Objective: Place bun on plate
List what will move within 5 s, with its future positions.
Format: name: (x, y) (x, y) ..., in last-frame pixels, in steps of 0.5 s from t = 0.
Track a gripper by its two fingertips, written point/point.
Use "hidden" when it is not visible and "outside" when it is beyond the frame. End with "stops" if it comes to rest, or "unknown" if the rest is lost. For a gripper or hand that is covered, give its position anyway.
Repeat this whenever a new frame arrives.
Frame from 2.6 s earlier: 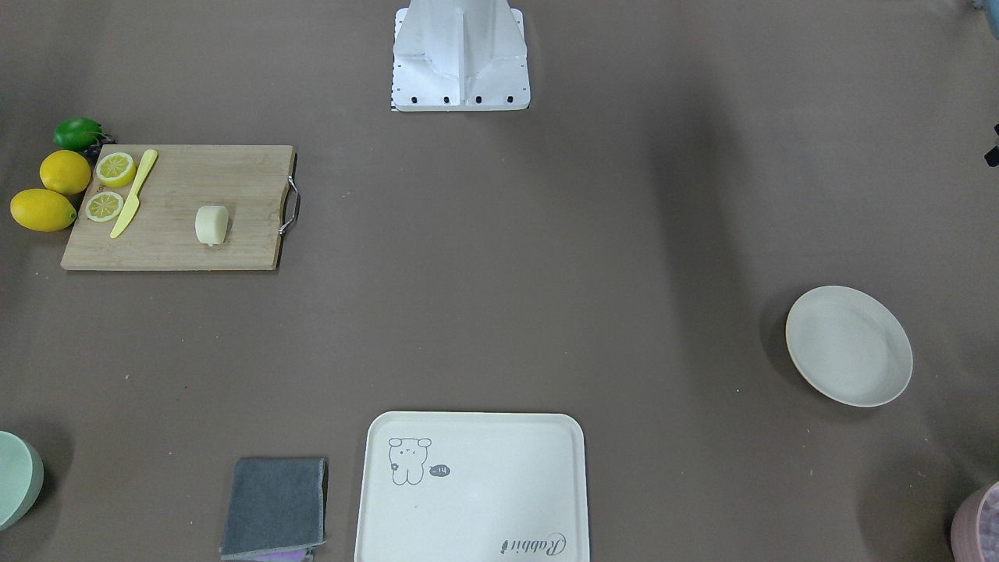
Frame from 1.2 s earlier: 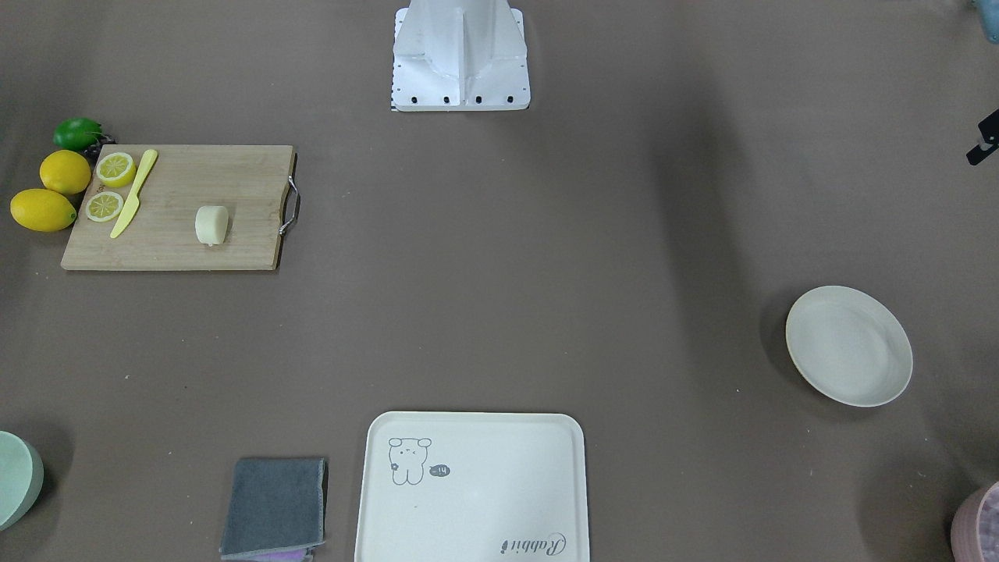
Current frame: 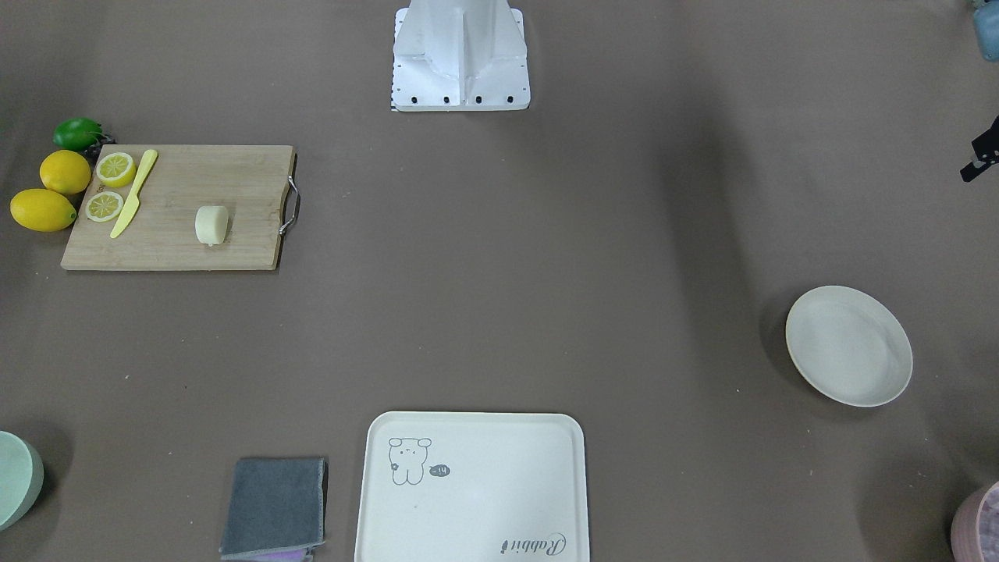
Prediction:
round cream plate: (849, 347) (849, 347) (849, 347) (849, 347) (849, 347) (849, 347) (849, 347) (825, 344) (731, 320) (590, 282) (467, 248)
robot's left gripper: outside/(967, 179) (994, 228)/(938, 215) (973, 275)/(921, 264) (929, 313)/(880, 303) (921, 323)/(879, 316) (914, 330)/(879, 325) (903, 332)/(876, 329) (889, 335)/(886, 334) (810, 314)/(807, 314) (629, 266)/(627, 266) (527, 233)/(525, 233)
robot's right gripper: outside outside outside outside outside outside outside outside outside (77, 219)/(13, 230) (172, 221)/(113, 229)

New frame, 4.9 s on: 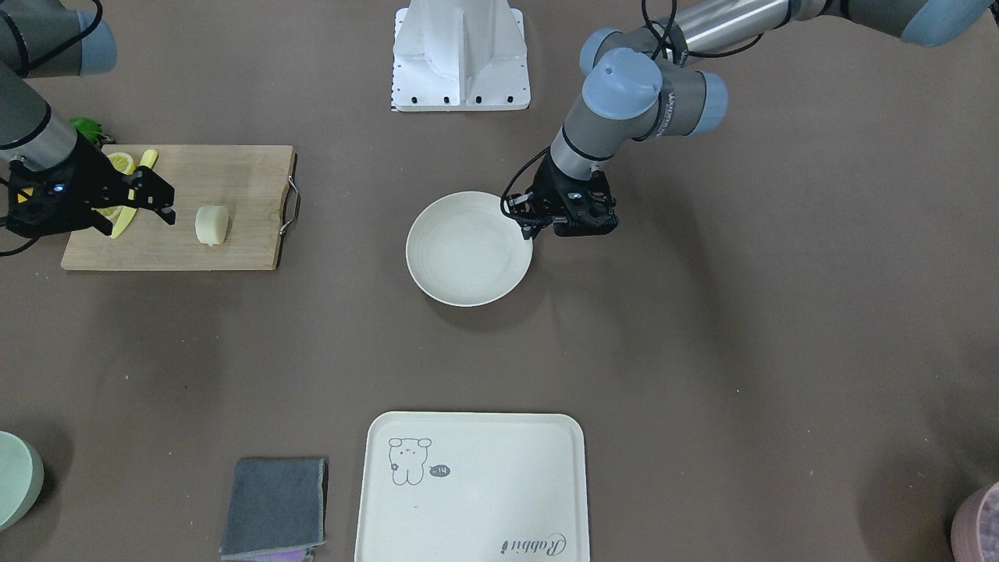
round cream plate: (468, 248) (456, 244) (445, 241) stops
small white bun: (211, 225) (211, 225) (211, 225) (211, 225) (218, 224) (257, 225) (350, 230) (432, 235) (438, 238) (444, 241) (446, 242)
robot's left gripper: (532, 235)/(530, 235) (507, 226)/(504, 226) (506, 227)/(504, 227) (516, 229)/(499, 230) (540, 231)/(500, 234) (569, 227)/(526, 229) (641, 229)/(593, 227) (700, 228)/(653, 223) (713, 231)/(666, 225) (713, 233)/(667, 227) (722, 235)/(675, 229)
robot's right gripper: (166, 221)/(106, 229) (207, 220)/(150, 225) (229, 222)/(174, 225) (235, 225)/(190, 227) (230, 228)/(215, 229) (252, 222)/(247, 223) (358, 215)/(351, 216) (441, 245)/(432, 245) (455, 250)/(439, 251) (461, 250)/(431, 252) (467, 250)/(414, 253)

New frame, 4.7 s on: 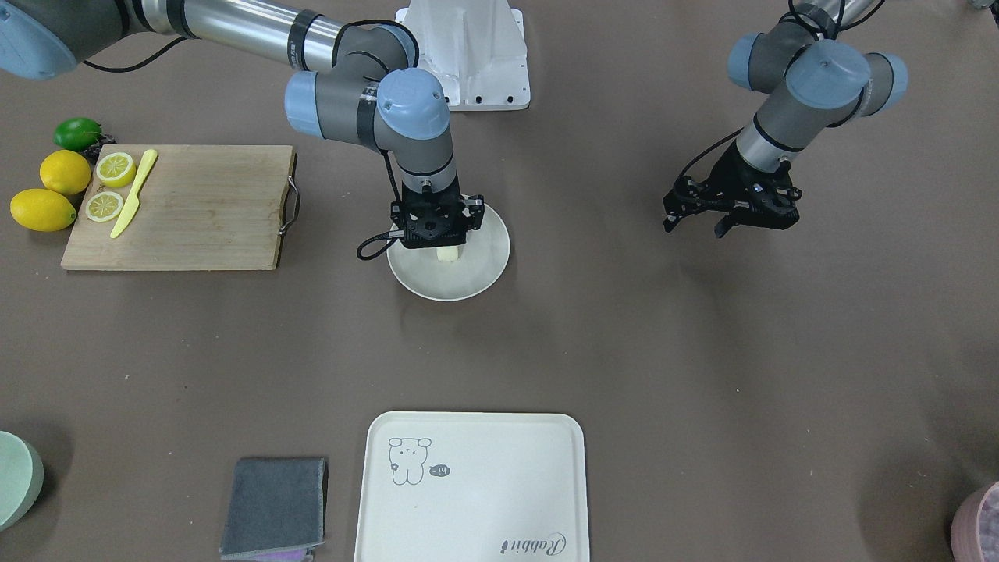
robot's left gripper: (715, 233)/(668, 227) (731, 235)/(684, 230) (819, 234)/(770, 226) (949, 189)/(900, 182) outside/(965, 167) outside/(977, 188) outside/(977, 177) outside/(992, 169) outside stops
robot's right gripper: (463, 250)/(429, 252) (458, 250)/(402, 253) (328, 243)/(265, 250) (106, 258)/(32, 273) outside outside outside outside outside outside outside

